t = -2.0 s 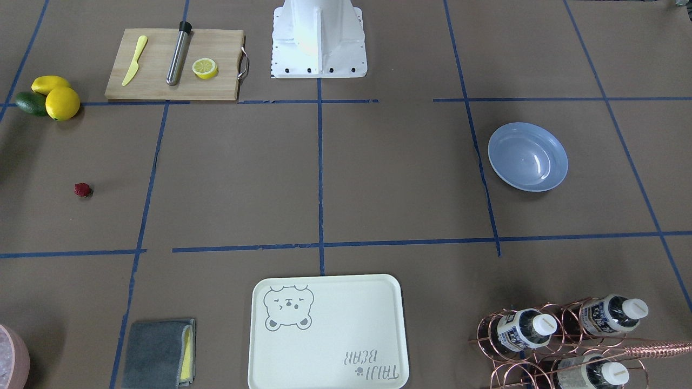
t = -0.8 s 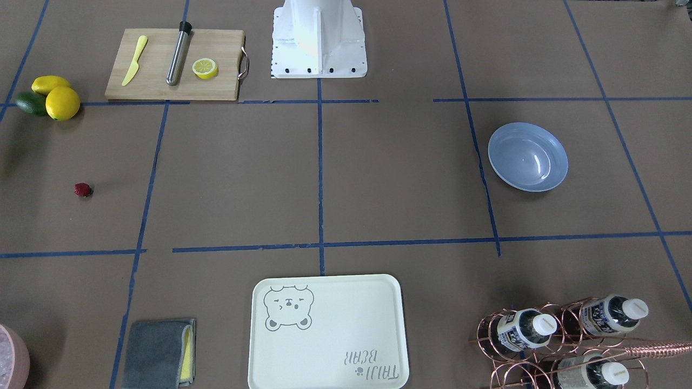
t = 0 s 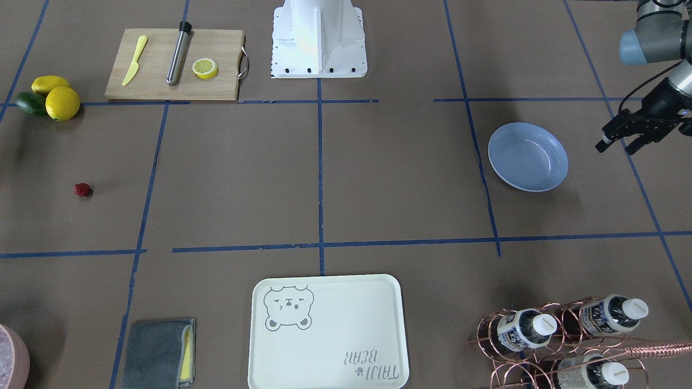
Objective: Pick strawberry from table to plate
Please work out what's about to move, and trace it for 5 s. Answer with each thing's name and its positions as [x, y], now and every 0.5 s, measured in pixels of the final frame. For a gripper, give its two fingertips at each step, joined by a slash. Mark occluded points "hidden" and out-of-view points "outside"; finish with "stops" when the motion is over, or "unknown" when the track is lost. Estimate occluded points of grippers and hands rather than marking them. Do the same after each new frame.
blue plate: [528, 157] [528, 157] [529, 157] [530, 157] [519, 159] [508, 162] [467, 165] [381, 170] [329, 173] [326, 173] [323, 173]
robot's left gripper: [628, 153]/[599, 150] [583, 159]/[557, 158] [571, 159]/[547, 158] [563, 158]/[556, 158] [556, 142]/[554, 141] [563, 134]/[561, 134] [506, 161]/[504, 161] [398, 161]/[396, 161] [362, 154]/[360, 154] [363, 147]/[350, 152] [383, 131]/[352, 137]
robot's right gripper: outside outside outside outside outside outside outside [44, 187]/[3, 190] [58, 184]/[19, 187] [60, 183]/[21, 186] [74, 185]/[34, 188]

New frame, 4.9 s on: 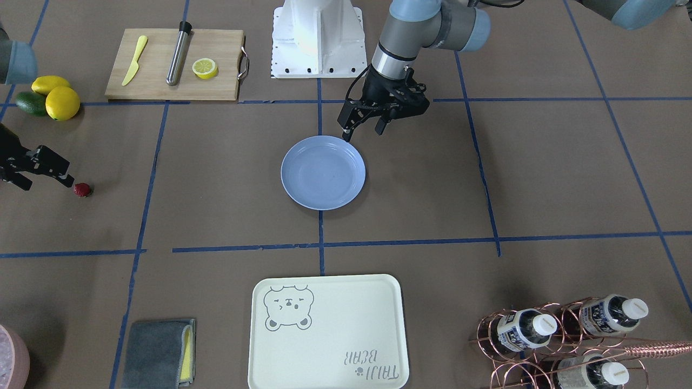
red strawberry: [82, 190] [82, 190] [82, 190] [82, 190] [86, 188] [90, 185] [139, 181] [212, 176] [265, 173] [317, 170] [321, 173]
robot's left gripper: [378, 133]/[348, 139] [416, 139]/[382, 145] [436, 145]/[402, 151] [445, 147]/[410, 154] [446, 148]/[412, 154] [459, 150]/[424, 157] [531, 161]/[489, 167] [620, 171]/[570, 172] outside/[641, 183] outside/[656, 186] outside/[659, 186]
robot's right gripper: [71, 185]/[31, 188] [91, 186]/[51, 188] [98, 187]/[61, 189] [98, 188]/[65, 190] [92, 190]/[75, 191] [94, 187]/[81, 189] [126, 186]/[112, 188] [220, 177]/[206, 179] [295, 171]/[282, 172] [323, 171]/[310, 172] [328, 174]/[316, 175]

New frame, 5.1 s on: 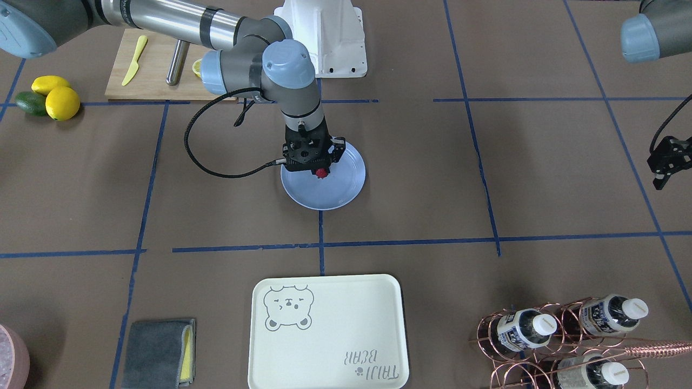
robot's left gripper: outside/[659, 186] outside/[660, 187] outside/[660, 187] outside/[658, 185] outside/[688, 172] outside outside stops
robot's right gripper: [328, 174]/[316, 175] [328, 173]/[316, 175] [338, 169]/[308, 172] [309, 163]/[269, 167] [193, 168]/[146, 177] [35, 176]/outside outside outside outside outside outside

